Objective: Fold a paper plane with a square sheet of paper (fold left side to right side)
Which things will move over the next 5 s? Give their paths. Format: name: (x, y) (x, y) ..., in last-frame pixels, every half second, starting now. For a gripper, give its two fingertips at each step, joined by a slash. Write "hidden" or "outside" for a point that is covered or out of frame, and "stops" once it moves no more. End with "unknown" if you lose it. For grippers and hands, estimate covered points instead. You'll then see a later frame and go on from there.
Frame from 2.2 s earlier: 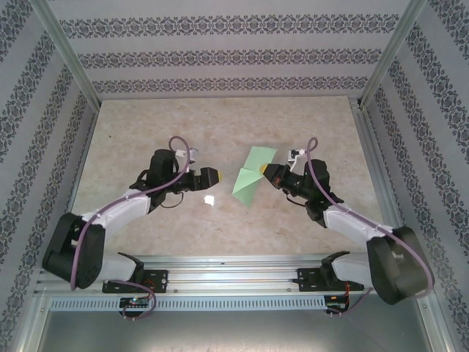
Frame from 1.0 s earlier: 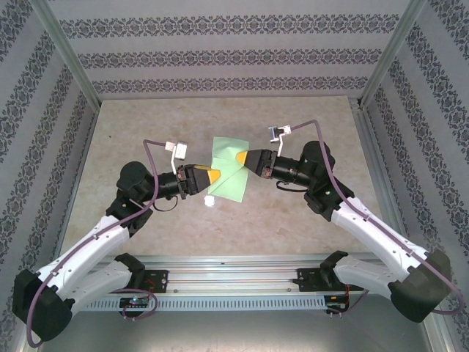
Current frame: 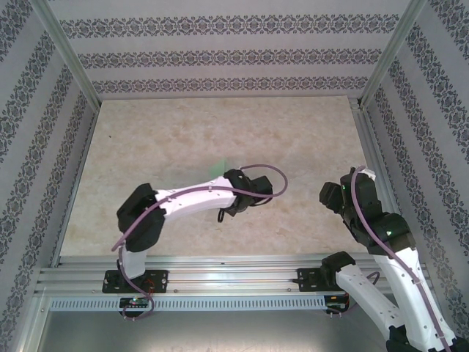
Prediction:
green sheet of paper: (221, 185) (225, 195) stops
robot's left gripper: (217, 197)/(217, 197) (221, 199)/(234, 210) (194, 195)/(212, 195) (212, 205)/(218, 204) (211, 211)/(213, 211) (212, 211)/(214, 210) (212, 211)/(214, 210) (205, 193)/(215, 191) (226, 187)/(230, 187) stops
robot's right gripper: (327, 189)/(345, 196) (319, 191)/(336, 197) (254, 196)/(263, 200) (234, 192)/(241, 196) (231, 182)/(238, 186) (221, 203)/(224, 204) (221, 215)/(224, 217) (223, 215)/(225, 216) (223, 215)/(225, 216) (227, 210)/(230, 212) (221, 219)/(224, 221)

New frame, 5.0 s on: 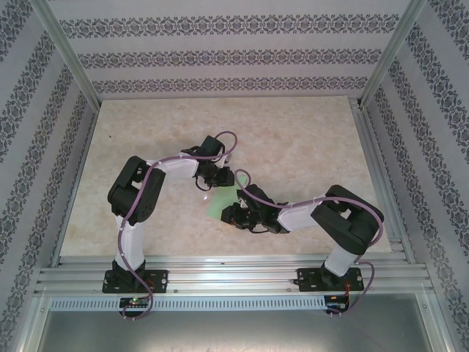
robot's left gripper: (229, 185)/(232, 185) (229, 184)/(235, 183) (198, 164)/(210, 161) (198, 201)/(209, 196) (201, 202)/(212, 196) (203, 202)/(213, 196) (219, 195)/(228, 191) (224, 192)/(229, 191) stops
robot's right gripper: (221, 219)/(224, 221) (224, 219)/(228, 221) (234, 204)/(239, 207) (236, 186)/(242, 188) (240, 190)/(245, 191) (243, 191)/(245, 191) (243, 191)/(245, 191) (242, 191)/(245, 191) (230, 195)/(239, 194) (209, 214)/(221, 208) (217, 209)/(217, 209)

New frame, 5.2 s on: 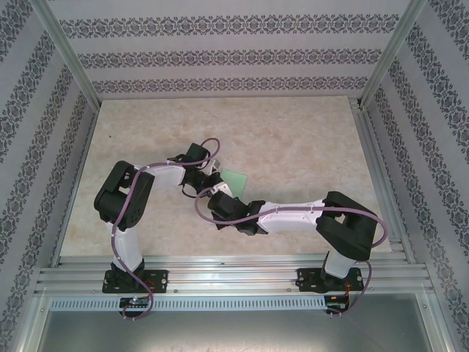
robot's left gripper: (225, 194)/(226, 193) (212, 185)/(222, 181) (227, 177)/(230, 176) (227, 182)/(230, 182) (227, 183)/(230, 182) (228, 183)/(231, 182) (228, 183)/(231, 182) (228, 183)/(231, 182) (229, 183)/(231, 182) (227, 179)/(232, 178) (206, 167)/(209, 166)
robot's right gripper: (219, 211)/(219, 210) (221, 212)/(221, 212) (222, 211)/(222, 211) (225, 204)/(225, 204) (229, 202)/(229, 202) (230, 205)/(230, 205) stops

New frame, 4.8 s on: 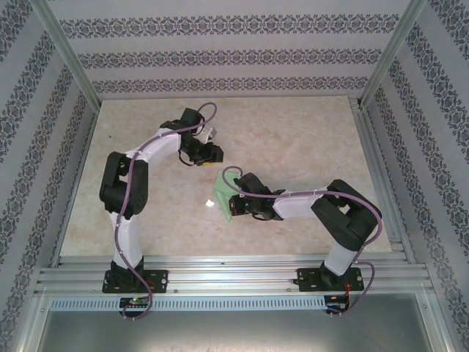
robot's left gripper: (214, 164)/(222, 162) (211, 196)/(212, 196) (223, 202)/(224, 202) (222, 203)/(223, 202) (222, 204)/(223, 204) (223, 204)/(225, 204) (224, 204)/(225, 204) (224, 204)/(225, 203) (225, 199)/(227, 198) (216, 181)/(218, 180) (225, 206)/(227, 206)
robot's right gripper: (231, 206)/(231, 206) (230, 206)/(230, 206) (230, 206)/(230, 206) (229, 206)/(229, 206) (229, 206)/(229, 206) (228, 207)/(231, 207) (221, 219)/(223, 218) stops

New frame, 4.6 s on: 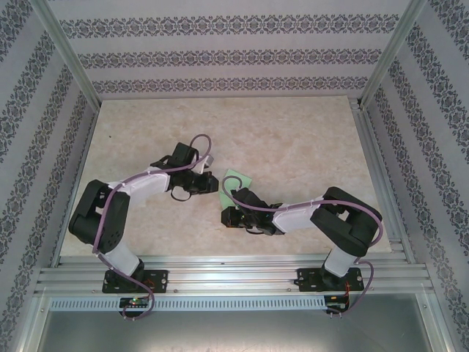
robot's left gripper: (218, 189)/(219, 189) (226, 206)/(227, 206) (225, 199)/(226, 199) (226, 194)/(227, 194) (219, 180)/(221, 180) (218, 180)/(219, 180) (227, 196)/(228, 196) stops
robot's right gripper: (222, 220)/(224, 220) (222, 220)/(224, 220) (223, 220)/(224, 220) (223, 220)/(225, 220) (224, 221)/(225, 221) (223, 220)/(225, 221) (223, 220)/(225, 221) (229, 216)/(231, 216) (223, 212)/(225, 212) (223, 220)/(224, 219) (225, 233)/(227, 233)

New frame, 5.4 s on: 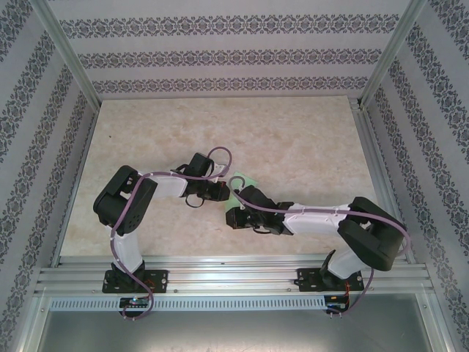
green sheet of paper: (238, 193) (238, 193) (237, 192) (237, 192) (237, 194) (237, 194) (237, 194) (237, 194) (237, 194) (236, 194) (224, 196)
robot's left gripper: (229, 197)/(230, 197) (229, 197)/(230, 197) (229, 195)/(231, 195) (221, 170)/(225, 171) (214, 194)/(217, 193) (213, 196)/(217, 195) (216, 196)/(222, 194) (221, 191)/(225, 190) (223, 189)/(226, 188) (225, 188)/(225, 188) (211, 189)/(211, 189)
robot's right gripper: (227, 220)/(229, 220) (223, 220)/(226, 220) (232, 223)/(236, 223) (243, 197)/(247, 198) (223, 199)/(227, 199) (229, 202)/(234, 202) (234, 205)/(236, 205) (235, 206)/(236, 206) (234, 206)/(235, 206) (233, 205)/(235, 205) (226, 204)/(234, 203)

